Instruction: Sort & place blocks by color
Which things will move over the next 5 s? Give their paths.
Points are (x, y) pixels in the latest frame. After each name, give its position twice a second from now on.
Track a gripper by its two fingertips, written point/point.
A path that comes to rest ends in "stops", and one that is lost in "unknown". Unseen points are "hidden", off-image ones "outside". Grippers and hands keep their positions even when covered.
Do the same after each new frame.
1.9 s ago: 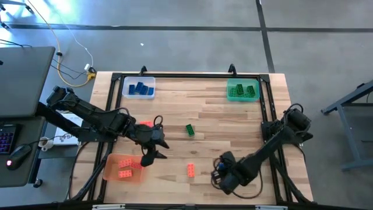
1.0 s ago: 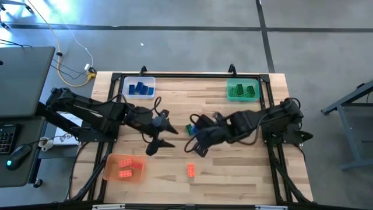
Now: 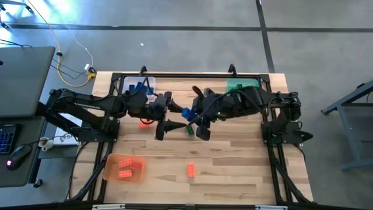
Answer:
blue toy brick: (188, 114) (186, 109) (185, 104) (183, 103) hidden hidden hidden hidden hidden (143, 86) (143, 87)
robot's left gripper: (188, 113)/(187, 125) (189, 103)/(189, 113) (189, 103)/(189, 108) (185, 100)/(186, 105) (165, 93)/(167, 97) (147, 82)/(150, 86) (142, 82)/(144, 85) (140, 85)/(144, 89) stops
robot's right gripper: (189, 120)/(190, 114) (186, 114)/(187, 109) (187, 111)/(188, 103) (187, 106)/(189, 95) (187, 97)/(192, 86) (187, 88)/(193, 79) (182, 92)/(189, 84) (178, 102)/(186, 97) (180, 116)/(189, 111) (183, 124)/(192, 119) (187, 132)/(194, 127)

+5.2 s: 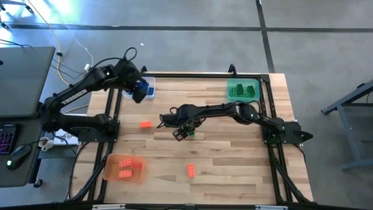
robot's right gripper: (187, 134)/(195, 128) (187, 136)/(194, 131) (191, 133)/(194, 130) (195, 120)/(198, 117) (200, 99)/(203, 96) (205, 87)/(208, 84) (207, 84)/(210, 81) (207, 84)/(210, 81) (231, 87)/(235, 84) (236, 87)/(240, 86) (239, 88)/(244, 87)

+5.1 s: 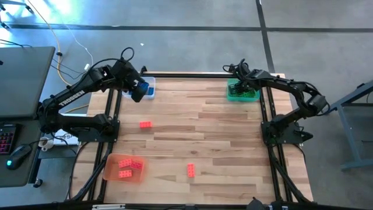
robot's left gripper: (136, 84)/(142, 90) (139, 98)/(143, 104) (139, 108)/(143, 116) (142, 115)/(145, 124) (142, 119)/(144, 127) (144, 120)/(146, 129) (145, 122)/(147, 127) (148, 121)/(149, 124) (145, 130)/(146, 134) (131, 150)/(132, 154) (125, 158)/(125, 163)
robot's right gripper: (239, 89)/(243, 88) (237, 90)/(245, 88) (234, 83)/(242, 81) (227, 73)/(235, 71) (225, 73)/(232, 71) (225, 73)/(233, 71) (225, 74)/(233, 71) (225, 74)/(232, 71) (215, 84)/(222, 81) (205, 103)/(211, 100) (196, 123)/(203, 121)

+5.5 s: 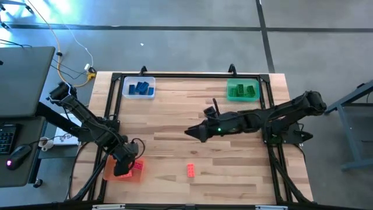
red toy brick: (191, 170) (191, 170) (191, 170) (191, 170) (191, 170) (191, 170) (192, 170) (195, 169) (195, 169) hidden (167, 149)
robot's left gripper: (126, 159)/(126, 165) (129, 162)/(128, 169) (132, 162)/(132, 170) (133, 162)/(133, 169) (133, 161)/(134, 169) (133, 161)/(134, 169) (134, 161)/(134, 169) (134, 161)/(134, 168) (135, 160)/(135, 168) (137, 160)/(137, 168) (152, 157)/(150, 165)
robot's right gripper: (185, 132)/(188, 129) (184, 135)/(185, 131) (188, 144)/(195, 140) (190, 161)/(198, 157) (188, 165)/(196, 162) (187, 169)/(195, 166) (187, 170)/(195, 167) (193, 167)/(199, 165) (194, 167)/(198, 165) (178, 151)/(181, 147) (163, 147)/(166, 143)

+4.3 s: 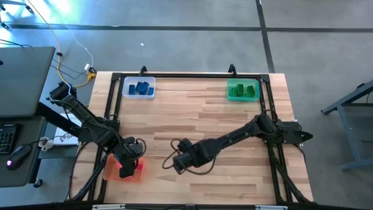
red toy brick: hidden (172, 148) (159, 151) (157, 152) (157, 151) (157, 147) (156, 145) (155, 147) hidden hidden hidden
robot's left gripper: (136, 160)/(136, 168) (147, 160)/(145, 168) (157, 153)/(154, 162) (159, 151)/(156, 160) (160, 151)/(156, 160) (163, 146)/(158, 156) (163, 146)/(161, 151) (163, 147)/(161, 152) (146, 161)/(145, 165) (126, 164)/(126, 169) (127, 165)/(126, 173)
robot's right gripper: (184, 160)/(188, 157) (169, 147)/(172, 143) (154, 152)/(156, 147) (153, 155)/(154, 149) (153, 153)/(155, 148) (154, 149)/(156, 143) (153, 146)/(155, 141) (153, 149)/(157, 140) (152, 154)/(156, 143) (154, 150)/(158, 139) (153, 149)/(158, 139)

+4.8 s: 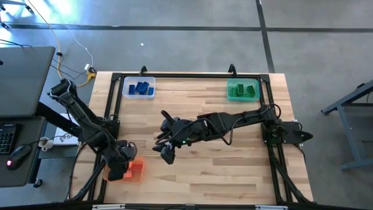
robot's left gripper: (126, 165)/(126, 170) (131, 170)/(129, 179) (149, 155)/(143, 164) (136, 122)/(131, 132) (140, 129)/(135, 137) (144, 123)/(142, 131) (145, 115)/(146, 122) (144, 109)/(146, 116) stops
robot's right gripper: (153, 149)/(158, 138) (154, 150)/(158, 140) (158, 151)/(161, 139) (173, 138)/(176, 126) (182, 127)/(186, 115) (199, 110)/(204, 98) (229, 85)/(237, 75) (243, 93)/(249, 85) (241, 109)/(244, 102) (239, 121)/(239, 114) (235, 128)/(234, 120)

